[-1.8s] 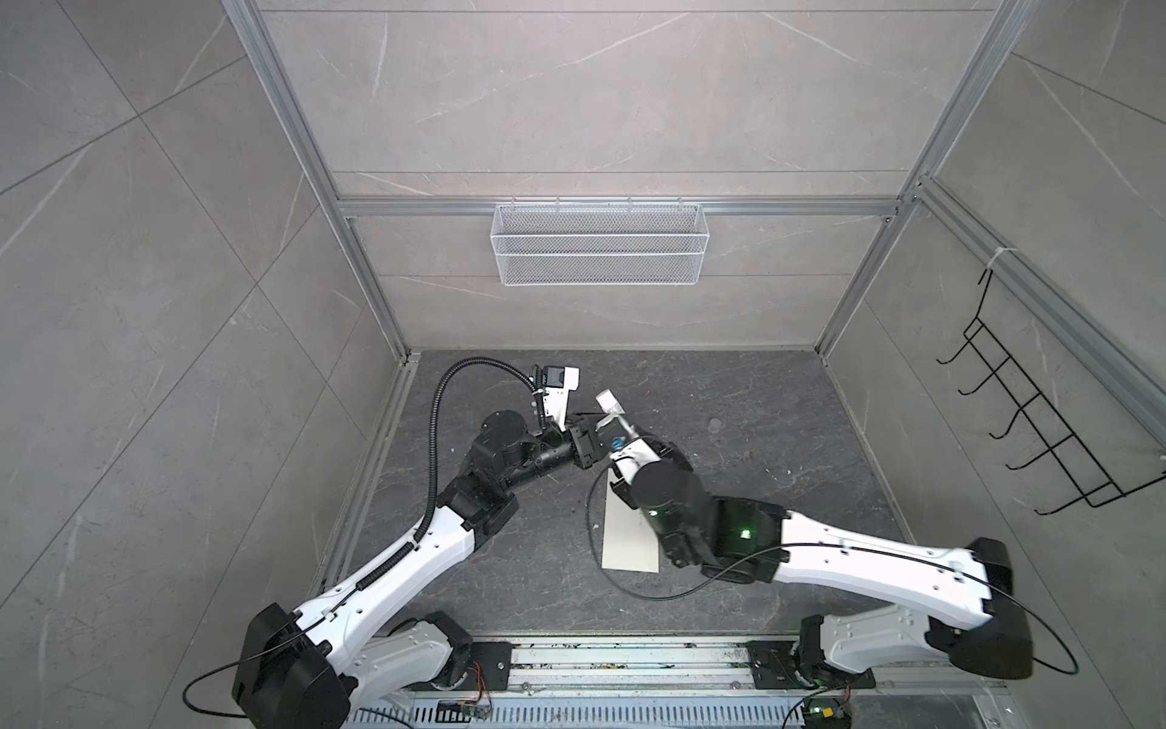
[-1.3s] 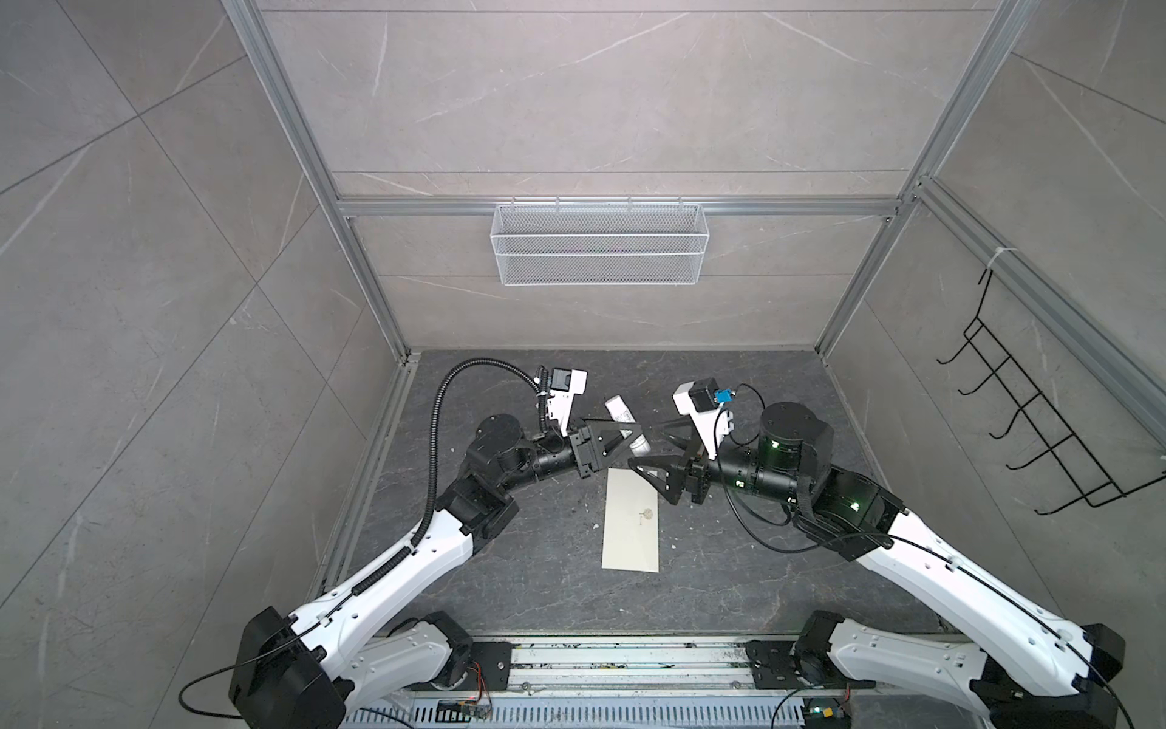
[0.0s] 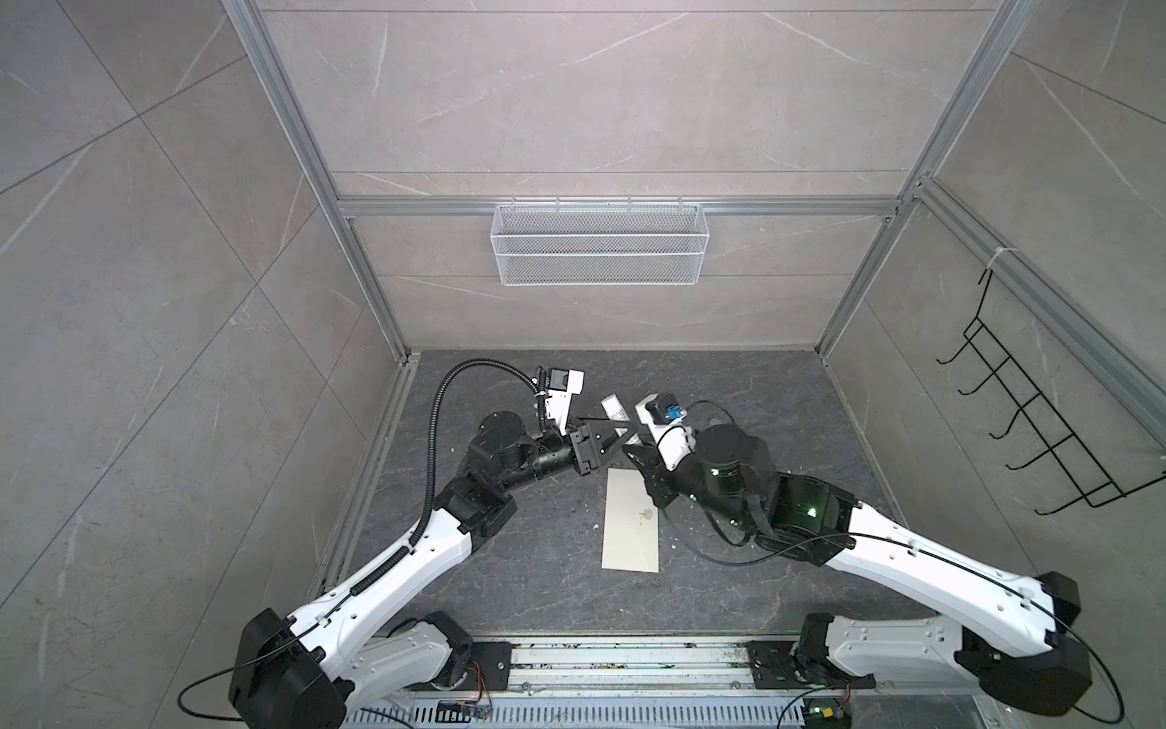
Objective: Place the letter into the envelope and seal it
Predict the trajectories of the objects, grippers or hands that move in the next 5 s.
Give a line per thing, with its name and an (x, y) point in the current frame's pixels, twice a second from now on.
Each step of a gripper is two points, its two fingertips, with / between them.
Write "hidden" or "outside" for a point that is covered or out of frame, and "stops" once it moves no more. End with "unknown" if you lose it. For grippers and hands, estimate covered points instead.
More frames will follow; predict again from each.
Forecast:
white glue stick: (623, 425) (622, 426) (623, 429) (624, 429) (622, 426) (620, 423) (613, 422) (609, 447) (605, 477) stops
left gripper: (636, 432)/(629, 421) (634, 433)/(627, 422) (637, 436)/(630, 425) (638, 436)/(631, 425) (636, 434)/(629, 423) (632, 430)/(625, 420) (625, 429)/(617, 419) (626, 454)/(614, 447) (621, 481)/(605, 476) stops
right gripper: (623, 448)/(639, 441) (624, 452)/(639, 444) (626, 460)/(649, 444) (625, 461)/(651, 442) (622, 455)/(644, 442) (620, 449)/(637, 439) (627, 445)/(641, 438) (642, 461)/(659, 468) (625, 496)/(638, 496) (617, 486)/(630, 481) (609, 476)/(623, 467)

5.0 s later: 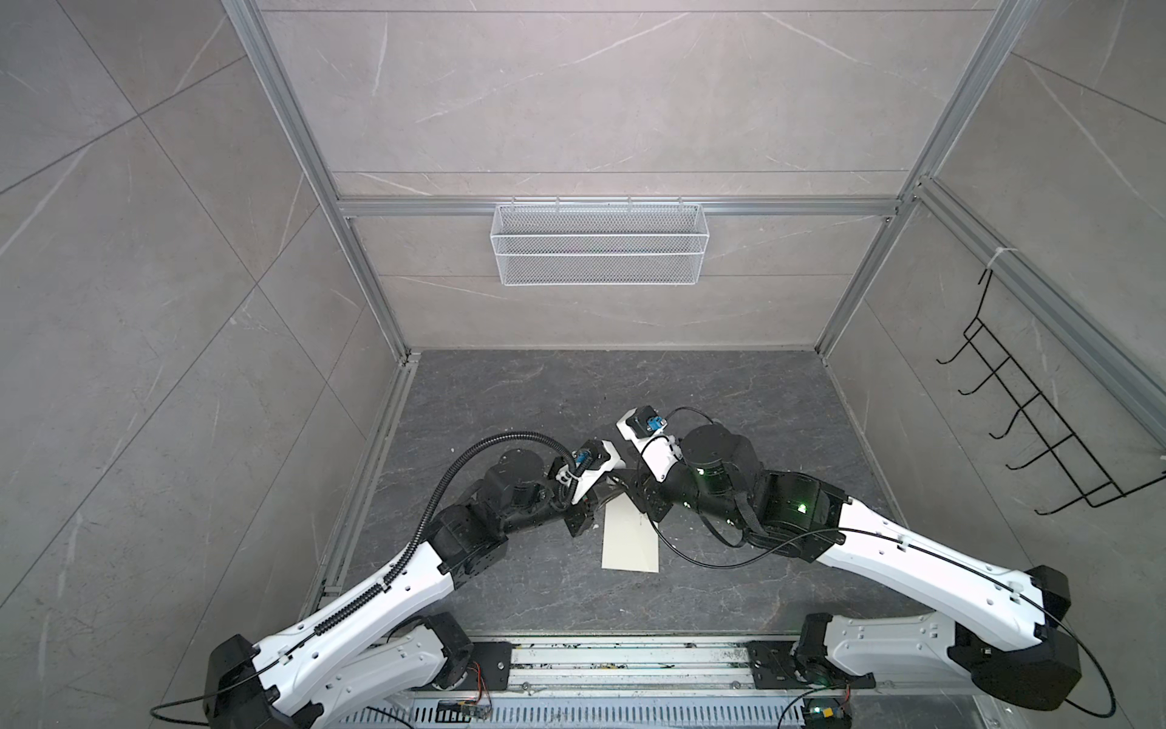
right gripper: (609, 476)/(623, 467) (612, 469)/(628, 461) (630, 448)/(643, 439) (620, 453)/(632, 445) (612, 454)/(626, 448) (645, 404)/(657, 402) (682, 398)/(689, 385) (699, 409)/(704, 390) (705, 419)/(709, 402) (707, 425)/(717, 415) (707, 425)/(720, 421)

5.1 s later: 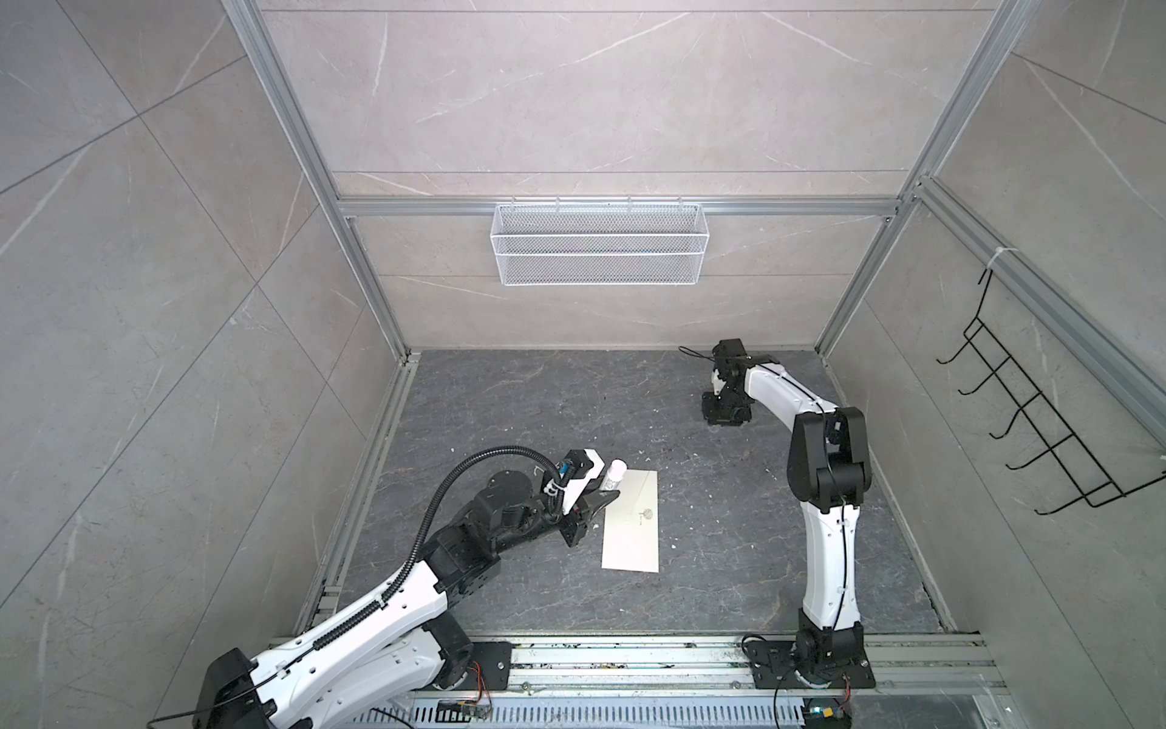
white glue stick: (610, 481) (610, 481) (610, 481) (615, 486) (619, 491) (623, 496) (623, 496) (623, 496) (622, 497) (621, 502) (617, 515)
clear glue cap: (714, 425) (714, 425) (714, 425) (699, 436) (684, 448) (669, 459) (655, 466) (641, 473) (632, 480) (627, 488) (621, 505)
left gripper: (619, 490)/(601, 485) (621, 490)/(601, 485) (621, 490)/(601, 485) (625, 496)/(606, 488) (630, 501)/(611, 491) (634, 507)/(616, 494) (634, 507)/(616, 494) (634, 507)/(616, 494) (633, 509)/(616, 495) (632, 512)/(616, 499) (628, 524)/(611, 510)
right gripper: (707, 425)/(720, 421) (707, 425)/(720, 421) (709, 425)/(720, 423) (696, 437)/(703, 433) (683, 450)/(687, 443) (670, 463)/(670, 454) (656, 470)/(656, 461) (641, 477)/(641, 468) (632, 482)/(632, 473) (627, 489)/(626, 481) (622, 506)/(619, 499)

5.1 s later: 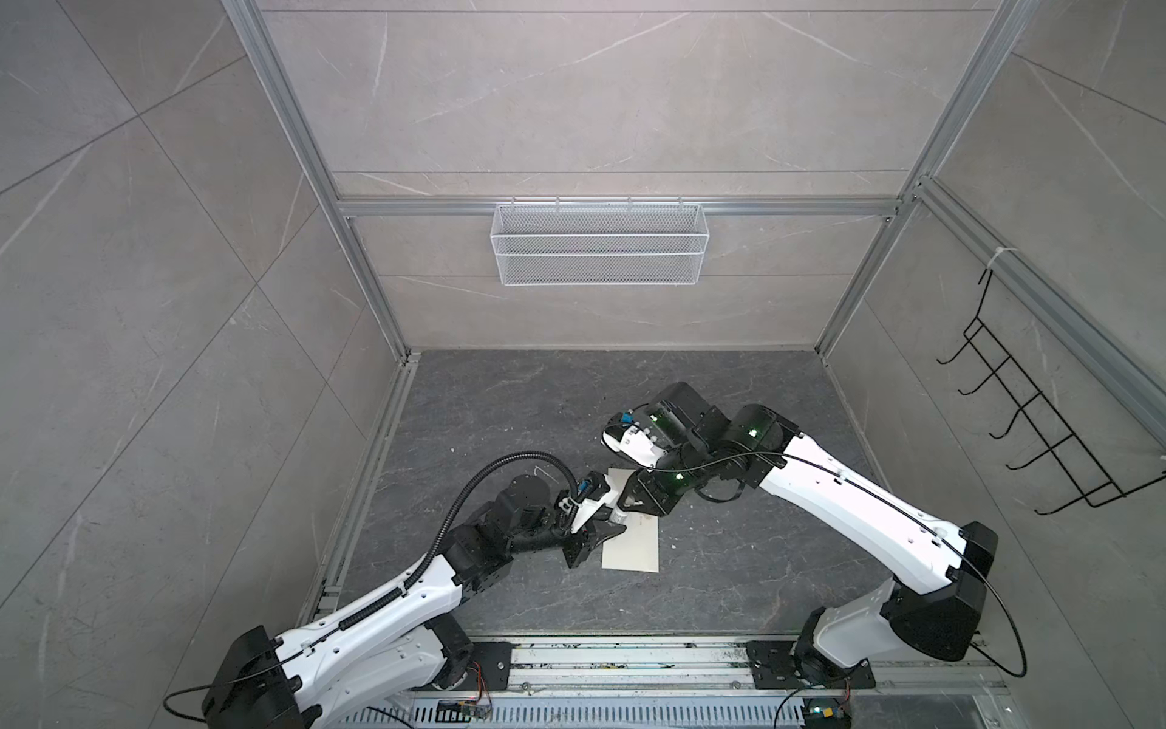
white glue stick: (616, 518) (611, 523) (603, 501) (580, 466) (563, 469) (563, 483) stops
clear glue cap: (619, 508) (615, 516) (607, 492) (582, 463) (561, 482) (561, 498) stops
left gripper: (627, 527)/(610, 512) (622, 534)/(606, 519) (611, 513)/(596, 502) (587, 477)/(572, 473) (570, 475)/(556, 474) (570, 487)/(556, 487) (574, 487)/(556, 487) (555, 478)/(534, 478) (526, 479)/(507, 479) (501, 490)/(484, 490) (493, 485)/(475, 485)
right gripper: (621, 510)/(618, 503) (617, 518)/(613, 510) (630, 500)/(629, 492) (656, 466)/(664, 464) (667, 460)/(682, 464) (673, 463)/(687, 467) (680, 462)/(696, 466) (709, 469)/(725, 470) (727, 474)/(743, 474) stops

